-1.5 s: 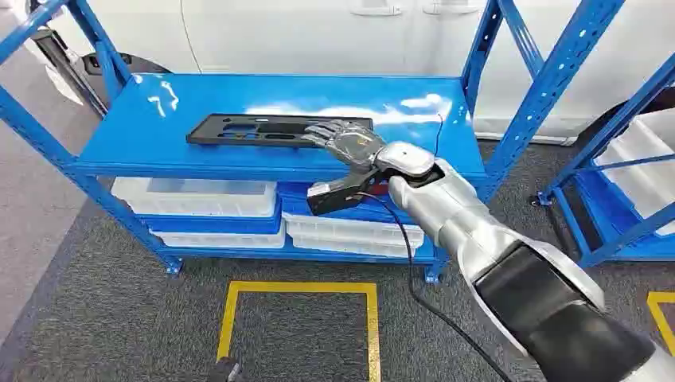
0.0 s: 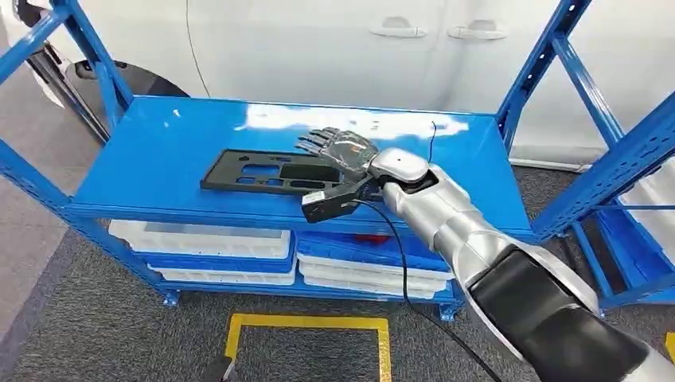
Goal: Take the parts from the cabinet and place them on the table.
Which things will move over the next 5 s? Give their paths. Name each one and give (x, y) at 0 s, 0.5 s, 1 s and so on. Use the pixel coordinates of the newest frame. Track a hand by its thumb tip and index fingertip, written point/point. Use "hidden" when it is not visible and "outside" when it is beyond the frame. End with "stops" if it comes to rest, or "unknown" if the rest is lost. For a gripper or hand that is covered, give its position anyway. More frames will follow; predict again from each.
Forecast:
black plastic license plate bracket: (293, 176) (296, 185) (298, 193) (293, 194) (300, 192) (298, 193) (306, 194) (299, 192) (296, 189) (277, 120) (360, 107)
right robot hand: (314, 164)/(294, 146) (318, 177)/(300, 161) (321, 190)/(307, 177) (327, 191)/(310, 175) (328, 190)/(310, 175) (331, 201)/(313, 185) (330, 205)/(311, 187) (333, 203)/(316, 183) (333, 200)/(317, 184) (323, 164)/(313, 151) (363, 188)/(358, 190)

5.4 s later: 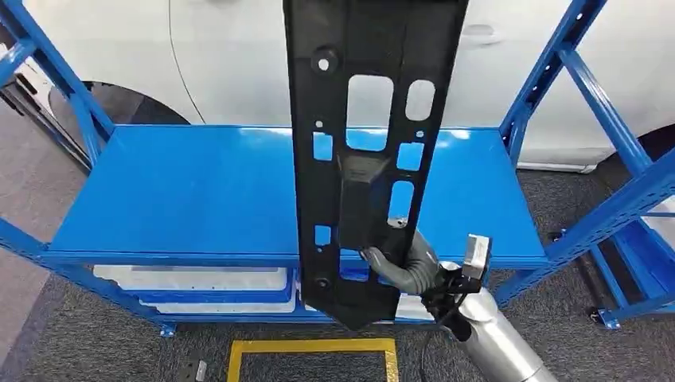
black plastic license plate bracket: (366, 165) (377, 166) (388, 167) (399, 169) (411, 172) (423, 175) (431, 175) (438, 178) (444, 178) (450, 178) (457, 177)
right robot hand: (368, 251)/(363, 253) (374, 252)/(368, 254) (381, 253)/(374, 254) (387, 253)/(380, 254) (396, 257)/(388, 258) (404, 262)/(395, 263) (411, 263)/(402, 264) (416, 265)/(405, 266) (419, 265)/(409, 266) (422, 266)/(412, 266) (425, 266)/(416, 266)

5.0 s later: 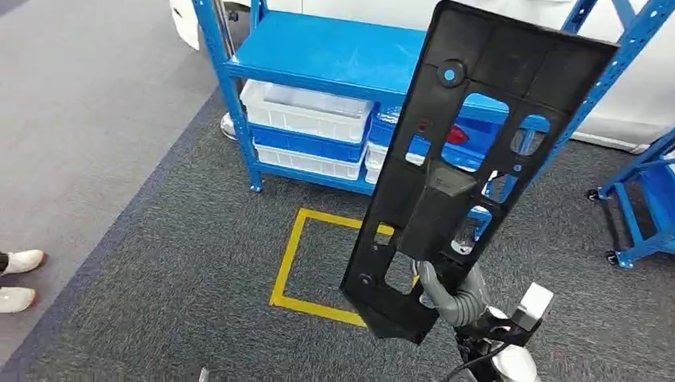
black plastic license plate bracket: (457, 177) (485, 187) (521, 192) (533, 185) (526, 181) (520, 177) (520, 170) (517, 166) stops
right robot hand: (425, 266)/(416, 266) (444, 278)/(433, 279) (469, 289)/(455, 288) (475, 282)/(458, 280) (468, 276)/(451, 274) (462, 271)/(444, 269) (460, 261)/(442, 258) (456, 256)/(438, 254) stops

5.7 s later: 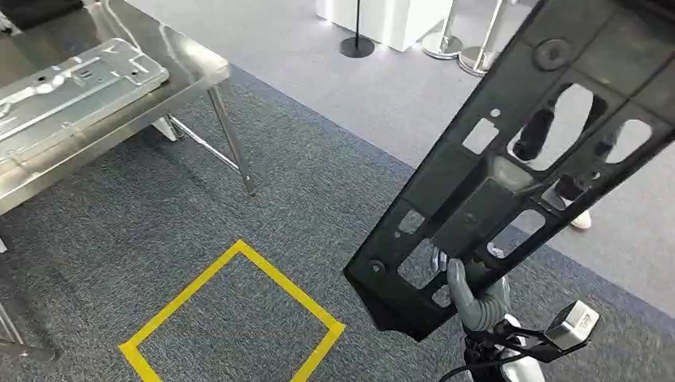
black plastic license plate bracket: (514, 169) (514, 166) (511, 163) (507, 160) (502, 159) (495, 158) (490, 163) (487, 169) (488, 171) stops

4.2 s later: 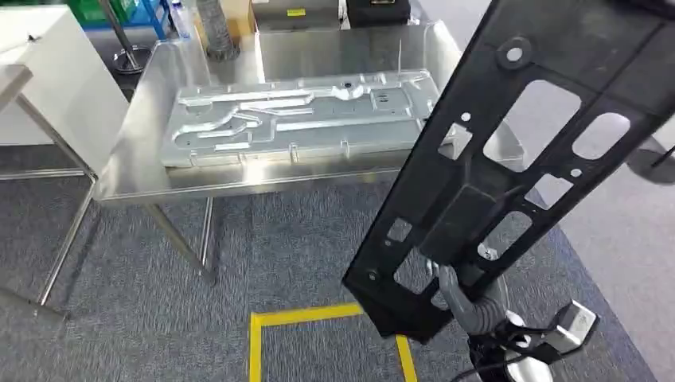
black plastic license plate bracket: (488, 172) (490, 172) (494, 171) (495, 174) (471, 121) (399, 74) (371, 120) (348, 155) (352, 145) (364, 129) (378, 104)
right robot hand: (445, 268)/(430, 267) (447, 268)/(431, 267) (448, 269)/(432, 268) (449, 272)/(433, 270) (447, 212)/(436, 213) (430, 88)/(410, 72) (393, 125)/(375, 103) (364, 153)/(346, 127) (368, 147)/(350, 124) (381, 132)/(364, 109) (462, 106)/(448, 79)

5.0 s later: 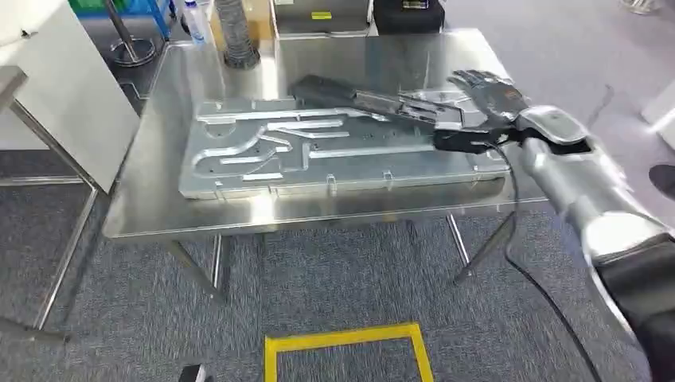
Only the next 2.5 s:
black plastic license plate bracket: (378, 104) (393, 90) (371, 71) (349, 52) (341, 39) (336, 31)
robot's right hand: (472, 92) (651, 213) outside outside outside outside

